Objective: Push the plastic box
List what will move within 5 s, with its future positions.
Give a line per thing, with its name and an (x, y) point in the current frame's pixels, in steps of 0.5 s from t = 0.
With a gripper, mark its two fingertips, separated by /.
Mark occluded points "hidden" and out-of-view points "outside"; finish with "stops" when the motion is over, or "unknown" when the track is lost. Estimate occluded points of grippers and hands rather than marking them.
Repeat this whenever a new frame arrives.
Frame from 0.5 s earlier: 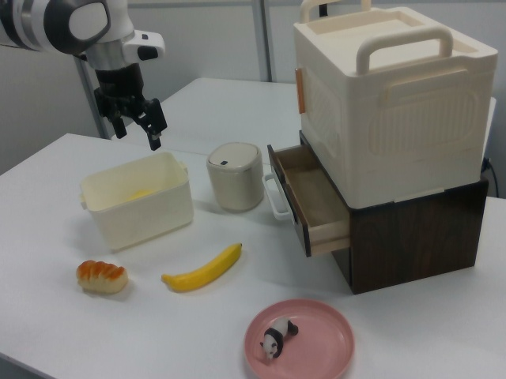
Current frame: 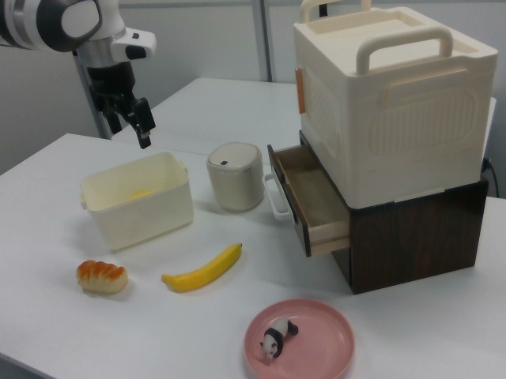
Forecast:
gripper: (145, 147)/(119, 134) (140, 146)/(113, 133) (136, 147)/(107, 136) (135, 153)/(100, 147) (152, 156)/(110, 162) (163, 176)/(122, 186) (164, 188)/(125, 200) (166, 203)/(129, 215) (163, 202)/(126, 215) (162, 206)/(126, 218) (161, 200)/(126, 212)

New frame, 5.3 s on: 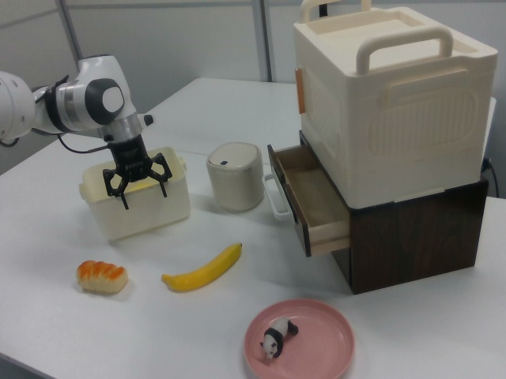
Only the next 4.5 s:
gripper: (164, 197)/(130, 209) (161, 193)/(127, 204) (163, 190)/(129, 201) (164, 190)/(130, 201) (169, 164)/(133, 175) (168, 133)/(133, 136) (153, 126)/(122, 118) (150, 136)/(122, 126) stops

